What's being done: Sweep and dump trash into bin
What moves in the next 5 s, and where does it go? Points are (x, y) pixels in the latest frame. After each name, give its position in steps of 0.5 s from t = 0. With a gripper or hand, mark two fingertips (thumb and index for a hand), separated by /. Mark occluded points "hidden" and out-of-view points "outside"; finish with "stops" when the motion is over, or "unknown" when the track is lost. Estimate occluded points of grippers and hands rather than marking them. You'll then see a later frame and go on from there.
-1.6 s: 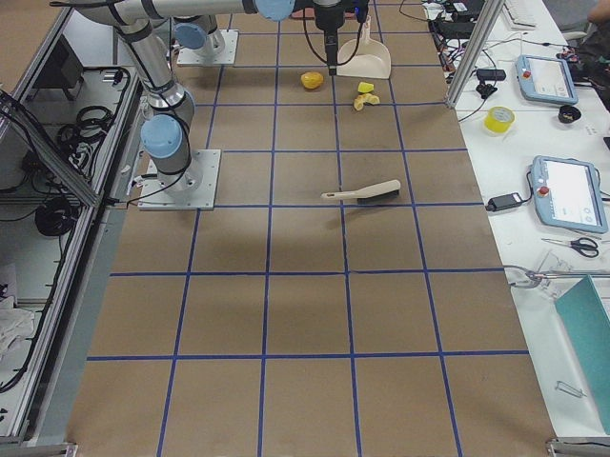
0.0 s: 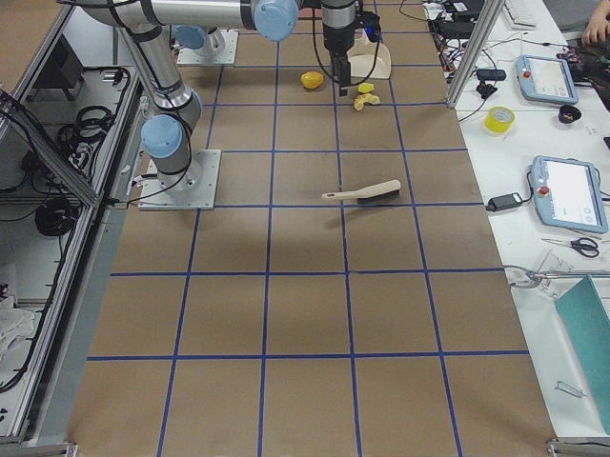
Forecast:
beige hand brush with black bristles: (366, 193) (366, 193) (366, 193) (366, 193) (366, 193) (366, 193) (366, 193) (366, 191) (368, 182) (371, 160) (365, 133)
person's hand: (584, 39)/(587, 45) (595, 44)/(593, 51) (606, 50)/(599, 58) stops
robot's left gripper: outside/(320, 9) (329, 6)/(324, 19) (353, 10)/(339, 19) (367, 29)/(348, 33) (374, 32)/(355, 35) (373, 36)/(355, 38) (372, 38)/(356, 39) (369, 39)/(362, 40) (370, 37)/(363, 38) (368, 38)/(361, 39) (366, 40)/(359, 41)
robot's right gripper: (337, 76)/(343, 95) (340, 102)/(350, 122) (340, 143)/(355, 163) (340, 173)/(353, 193) (339, 185)/(350, 206) (335, 188)/(344, 207) (335, 191)/(343, 206) (337, 196)/(340, 202) (341, 191)/(343, 197) (345, 158)/(346, 163) (338, 125)/(339, 130)

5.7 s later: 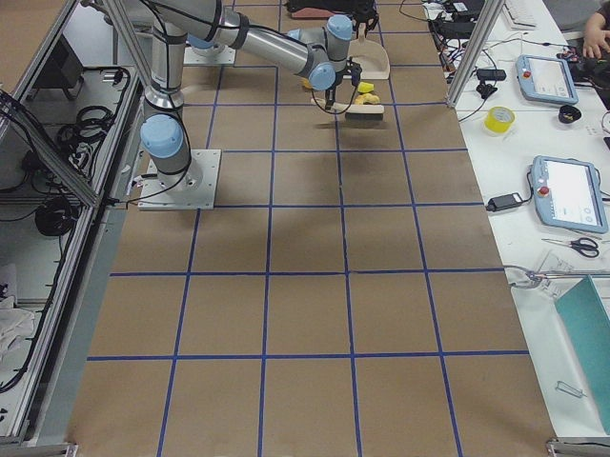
beige hand brush with black bristles: (354, 109) (355, 92) (356, 75) (358, 68) (359, 65) (358, 65) (343, 74) (330, 82) (321, 85) (318, 78) (319, 65)
beige dustpan: (364, 57) (363, 57) (362, 57) (361, 57) (360, 56) (358, 54) (349, 48) (325, 52) (314, 54) stops
round orange lump: (312, 80) (312, 80) (312, 80) (312, 80) (312, 80) (312, 80) (312, 80) (312, 80) (312, 80) (312, 75) (312, 65)
yellow sponge piece: (365, 88) (361, 74) (357, 61) (356, 56) (355, 55) (353, 52) (342, 45) (321, 50) (311, 53) stops
curved pale yellow scrap: (367, 99) (369, 83) (371, 66) (371, 60) (369, 57) (366, 54) (357, 50) (335, 54) (325, 57) stops
robot's left gripper: (364, 41)/(357, 41) (364, 41)/(357, 42) (364, 42)/(357, 42) (364, 41)/(357, 42) (364, 40)/(357, 40) (364, 38)/(357, 38) (353, 30)/(346, 30) (327, 33)/(320, 33) (317, 35)/(310, 35) stops
robot's right gripper: (328, 105)/(328, 110) (329, 91)/(329, 96) (334, 71)/(333, 75) (331, 53)/(330, 58) (332, 54)/(331, 58) (334, 57)/(333, 61) (318, 67)/(318, 71) (305, 75)/(304, 79) (292, 77)/(291, 81) (289, 76)/(288, 80) (295, 60)/(293, 65)

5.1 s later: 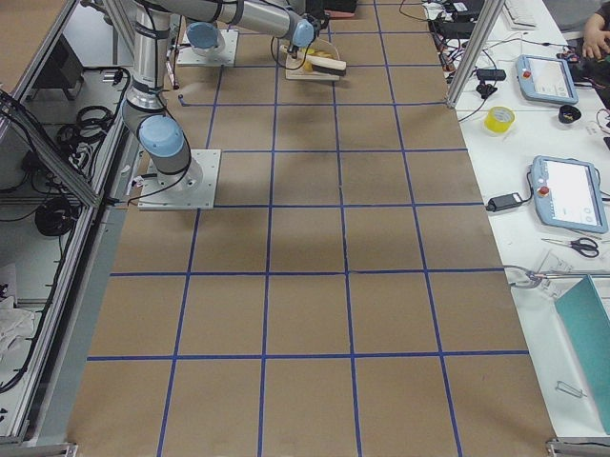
beige hand brush with black bristles: (319, 63) (320, 65) (325, 69) (337, 77) (352, 103) (368, 141) (383, 177) (381, 181) (380, 185) stops
beige dustpan: (313, 56) (314, 56) (317, 57) (323, 58) (330, 52) (339, 42) (346, 33) (339, 21) (332, 10) (327, 1) hidden
round orange lump: (312, 63) (314, 61) (317, 61) (324, 62) (330, 58) (337, 50) (344, 42) hidden hidden hidden hidden
yellow sponge piece: (310, 52) (311, 52) (313, 52) (319, 54) (325, 49) (331, 40) (337, 32) hidden hidden hidden hidden
curved pale yellow scrap: (323, 56) (325, 56) (328, 57) (333, 58) (339, 52) (347, 43) (355, 34) hidden hidden hidden hidden
robot's left gripper: (318, 39)/(311, 39) (319, 39)/(312, 39) (321, 37)/(314, 38) (324, 39)/(317, 39) (330, 35)/(323, 37) (335, 29)/(328, 30) (341, 16)/(335, 18) outside/(338, 0) outside outside outside
robot's right gripper: (297, 56)/(295, 61) (299, 52)/(297, 56) (300, 59)/(299, 63) (308, 65)/(307, 69) (331, 91)/(331, 95) (353, 138)/(353, 143) (355, 173)/(355, 179) (352, 181)/(353, 187) stops

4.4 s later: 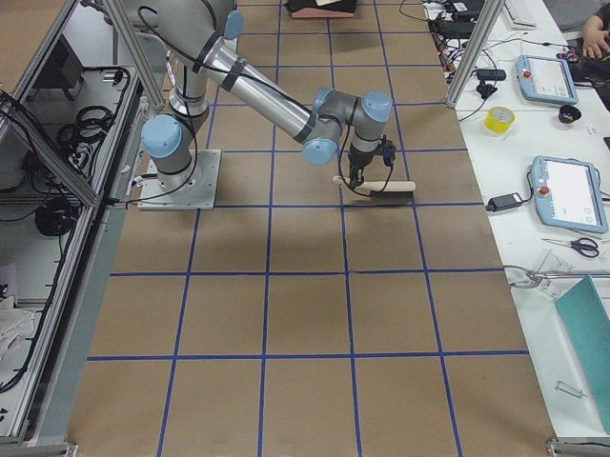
beige dustpan: (327, 1) hidden hidden hidden hidden hidden hidden hidden hidden hidden (370, 31)
robot's left gripper: outside outside outside outside outside outside outside outside outside outside (372, 17)/(365, 17)
robot's right gripper: (351, 183)/(351, 189) (349, 183)/(350, 189) (350, 179)/(350, 191) (353, 168)/(355, 188) (359, 152)/(361, 173) (366, 144)/(368, 165) (368, 142)/(368, 164) (368, 143)/(368, 165) (369, 144)/(368, 165) (364, 139)/(362, 160) (349, 99)/(342, 118)

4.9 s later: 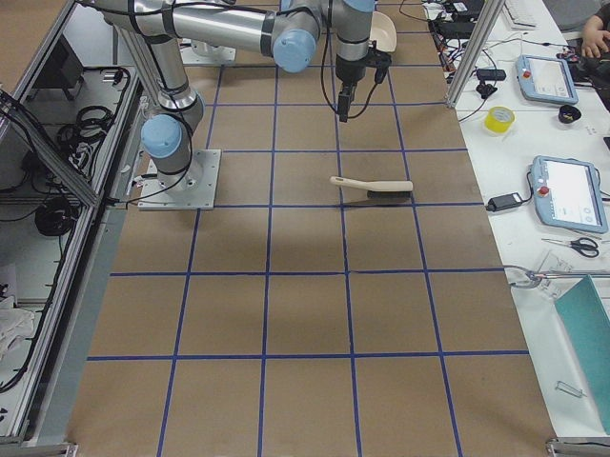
beige dustpan: (371, 30) (368, 39) (366, 48) (363, 57) stops
robot's left gripper: (371, 15)/(364, 15) (373, 34)/(366, 34) (368, 44)/(361, 44) (367, 44)/(360, 44) (375, 36)/(356, 36) (365, 17)/(347, 19) (348, 6)/(335, 12) outside/(345, 3) outside/(340, 10) outside/(333, 2) outside
robot's right gripper: (351, 103)/(344, 123) (340, 76)/(334, 92) (335, 64)/(329, 81) (331, 60)/(326, 78) (329, 61)/(323, 79) stops

